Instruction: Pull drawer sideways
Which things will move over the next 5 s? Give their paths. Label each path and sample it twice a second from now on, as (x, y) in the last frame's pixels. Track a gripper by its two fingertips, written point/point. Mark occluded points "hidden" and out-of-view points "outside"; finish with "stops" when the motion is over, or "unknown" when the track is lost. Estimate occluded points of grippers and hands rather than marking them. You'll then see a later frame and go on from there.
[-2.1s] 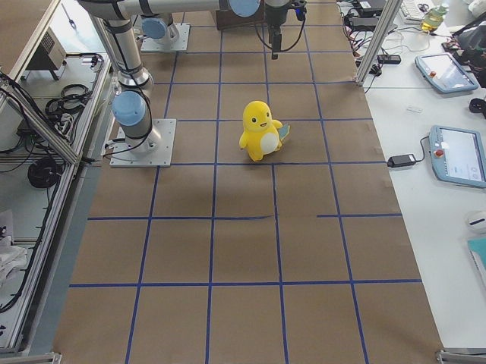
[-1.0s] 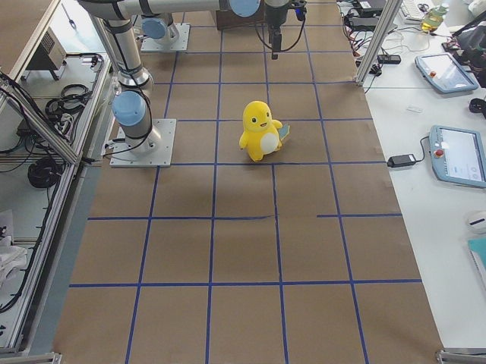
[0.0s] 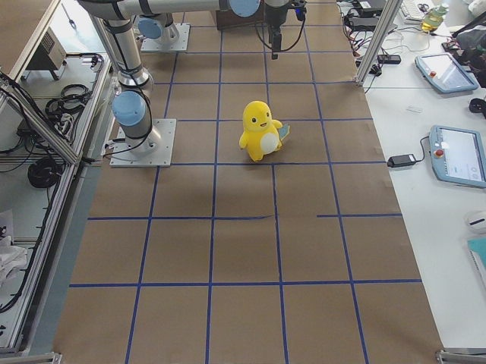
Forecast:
robot's left gripper: outside/(260, 3) outside/(257, 7) outside/(255, 8) outside/(248, 7) stops

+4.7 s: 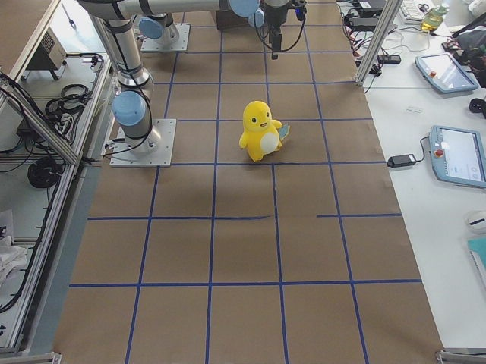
robot's left gripper: outside/(247, 5) outside/(247, 3) outside/(247, 3) outside/(247, 2) outside/(248, 1) outside/(248, 1) outside/(248, 1) outside/(249, 3) (253, 2)/(252, 7) (254, 5)/(252, 9) (253, 6)/(252, 11)

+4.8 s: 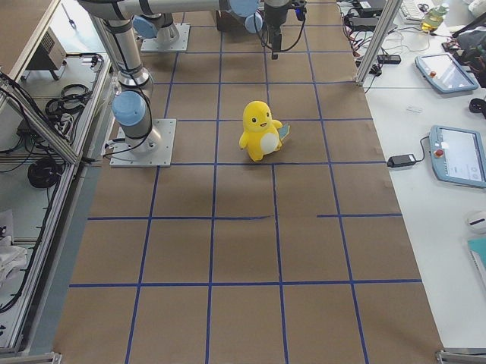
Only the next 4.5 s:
robot's left gripper: (253, 5)/(252, 10) (254, 7)/(252, 12) (255, 5)/(252, 13) (258, 1)/(253, 16) (265, 6)/(260, 21) (261, 3)/(258, 16) outside outside stops

